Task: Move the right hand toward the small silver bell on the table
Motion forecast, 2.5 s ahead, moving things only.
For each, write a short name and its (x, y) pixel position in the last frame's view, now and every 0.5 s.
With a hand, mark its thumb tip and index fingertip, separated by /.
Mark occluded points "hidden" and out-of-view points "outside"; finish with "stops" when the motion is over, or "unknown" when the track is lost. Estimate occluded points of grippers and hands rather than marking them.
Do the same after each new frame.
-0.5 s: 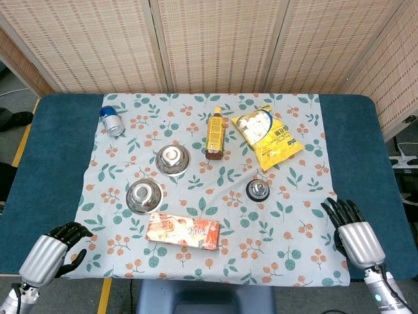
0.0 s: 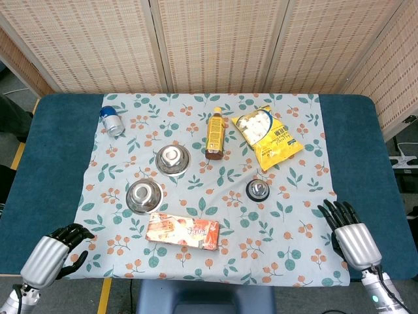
right robot hand: (333, 234)/(318, 206) (304, 215)/(287, 190) (268, 200)/(253, 181) (257, 198)/(243, 178) (257, 196)/(243, 176) (257, 194)/(244, 173)

